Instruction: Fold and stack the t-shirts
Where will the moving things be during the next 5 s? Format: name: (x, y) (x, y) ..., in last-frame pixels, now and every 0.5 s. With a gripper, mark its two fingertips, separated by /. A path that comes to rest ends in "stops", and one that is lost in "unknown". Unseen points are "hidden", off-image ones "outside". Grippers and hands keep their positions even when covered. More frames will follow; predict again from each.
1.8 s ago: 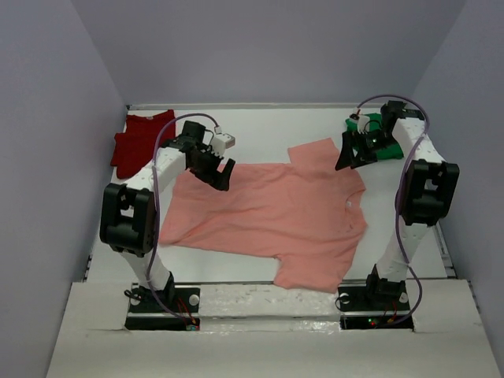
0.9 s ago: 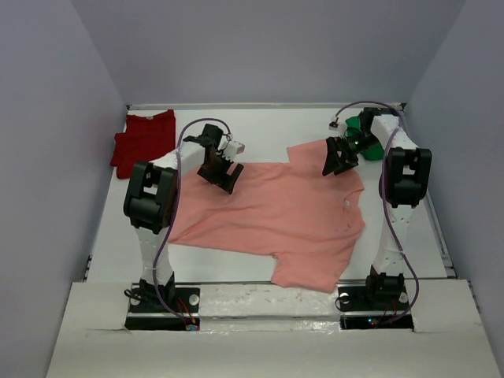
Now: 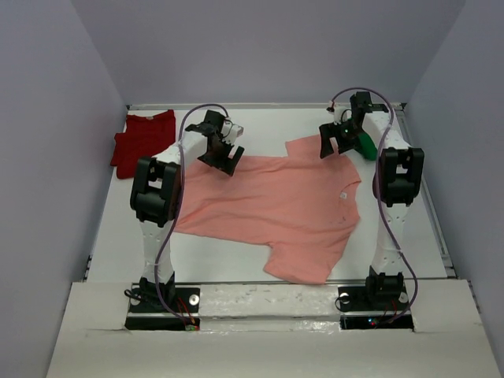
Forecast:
salmon pink t-shirt: (272, 205) (272, 205) (272, 200) (272, 195) (276, 180) stops
robot's left gripper: (214, 166)/(233, 175) (200, 157)/(220, 166) (177, 171)/(198, 178) (180, 161)/(202, 168) (183, 154)/(204, 160) (171, 143)/(194, 150) (159, 146)/(185, 154) (166, 175)/(190, 183) (165, 196)/(188, 205) (164, 210)/(186, 221) (164, 207)/(183, 218)
robot's right gripper: (321, 157)/(338, 153) (321, 161)/(338, 156) (320, 169)/(338, 163) (323, 166)/(342, 157) (329, 147)/(348, 136) (335, 152)/(354, 141) (338, 159)/(359, 147) (341, 215)/(361, 205) (343, 221)/(363, 212) stops

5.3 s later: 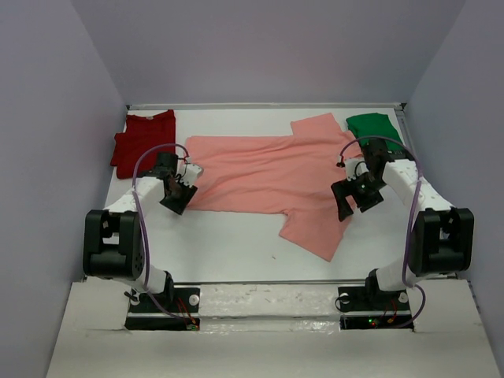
salmon pink t-shirt: (276, 179) (276, 179) (276, 179) (276, 179) (276, 179) (276, 175) (263, 148) (259, 144) (256, 145) (259, 156) (263, 147)
robot's left gripper: (173, 206)/(182, 211) (179, 208)/(179, 208) (177, 201)/(177, 201) (176, 200)/(176, 200) (175, 200)/(175, 200) (174, 195)/(174, 195) (153, 122)/(153, 122) (133, 95)/(133, 95) (109, 97)/(109, 97) (121, 85)/(121, 85) (149, 70)/(149, 70)
robot's right gripper: (340, 220)/(360, 211) (340, 221)/(360, 213) (341, 224)/(362, 218) (333, 223)/(351, 220) (341, 221)/(345, 220) (345, 215)/(345, 215) (369, 135)/(369, 135) (391, 95)/(391, 95) (422, 101)/(422, 101) (402, 75)/(402, 75) (368, 73)/(368, 73)

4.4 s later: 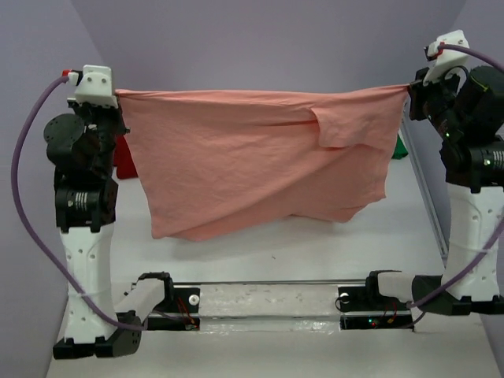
salmon pink t-shirt: (258, 158) (263, 149) (267, 140) (270, 142) (266, 163) (265, 142) (276, 95) (283, 143) (288, 198) stops
robot's left gripper: (113, 91)/(113, 91) (151, 80)/(151, 80) (116, 43)/(116, 43) (129, 130)/(129, 130) (128, 82)/(128, 82) (165, 87)/(165, 87) (156, 58)/(156, 58) (156, 157)/(176, 166) (156, 137)/(186, 152) (204, 170)/(222, 179) (206, 161)/(226, 170)
robot's right gripper: (413, 83)/(413, 83) (366, 83)/(366, 83) (397, 42)/(397, 42) (413, 98)/(413, 98) (393, 84)/(393, 84) (363, 72)/(363, 72) (386, 51)/(386, 51) (382, 151)/(418, 140) (369, 153)/(399, 145) (344, 167)/(366, 164) (342, 166)/(362, 162)

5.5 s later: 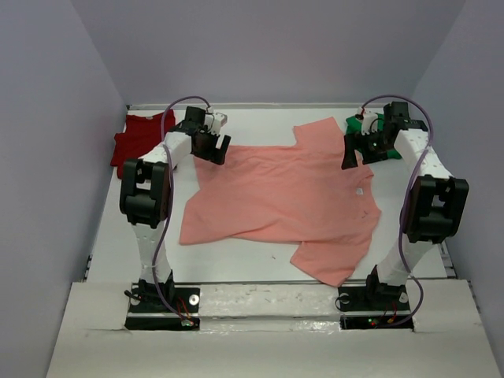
salmon pink t-shirt: (288, 198) (288, 198) (288, 198) (288, 198) (288, 198) (287, 197) (278, 190) (268, 183) (264, 181) stops
robot's left gripper: (204, 155)/(224, 162) (200, 150)/(219, 155) (192, 155)/(212, 161) (192, 155)/(202, 157) (198, 155)/(198, 155) (200, 143)/(200, 143) (189, 87)/(189, 87) (191, 96)/(191, 96) (194, 108)/(194, 108) (195, 110)/(195, 110) (196, 113)/(196, 113)
robot's right gripper: (342, 167)/(362, 163) (344, 170)/(364, 165) (344, 170)/(365, 165) (343, 170)/(364, 166) (342, 171)/(362, 167) (341, 173)/(360, 168) (341, 175)/(360, 170) (339, 176)/(358, 172) (333, 160)/(350, 158) (331, 146)/(346, 144) (326, 148)/(340, 146)

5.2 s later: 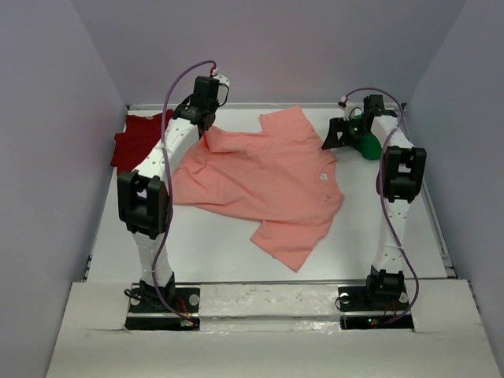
salmon pink t-shirt: (264, 181) (266, 179) (267, 177) (269, 175) (265, 130) (263, 112) (258, 138) (270, 138) (269, 108) (263, 142) (267, 173)
robot's left gripper: (196, 115)/(196, 115) (197, 117)/(197, 117) (197, 125)/(197, 125) (191, 116)/(191, 116) (139, 60)/(139, 60) (106, 62)/(106, 62) (102, 58)/(102, 58) (160, 81)/(160, 81) (141, 64)/(141, 64) (101, 84)/(101, 84) (149, 99)/(149, 99)
robot's right gripper: (322, 148)/(335, 146) (317, 154)/(325, 153) (322, 155)/(322, 155) (337, 137)/(337, 137) (373, 73)/(373, 73) (394, 72)/(394, 72) (398, 67)/(398, 67) (363, 98)/(363, 98) (377, 76)/(377, 76) (418, 83)/(418, 83) (375, 118)/(375, 118)

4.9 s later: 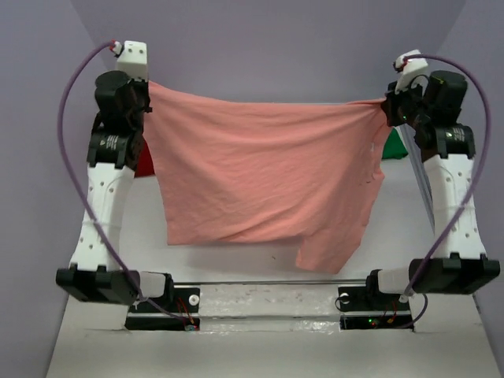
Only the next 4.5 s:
salmon pink t-shirt: (264, 172) (278, 178) stops
robot's left gripper: (134, 86)/(134, 86) (158, 125)/(182, 130) (174, 117)/(199, 126) (183, 172)/(205, 183) (186, 196)/(206, 207) (175, 202)/(196, 214) (181, 198)/(193, 205) (188, 199)/(188, 199) (186, 193)/(186, 193) (188, 192)/(189, 193)
robot's right gripper: (387, 102)/(387, 102) (351, 140)/(366, 135) (347, 146)/(370, 138) (348, 181)/(371, 173) (342, 203)/(363, 199) (341, 207)/(362, 203) stops

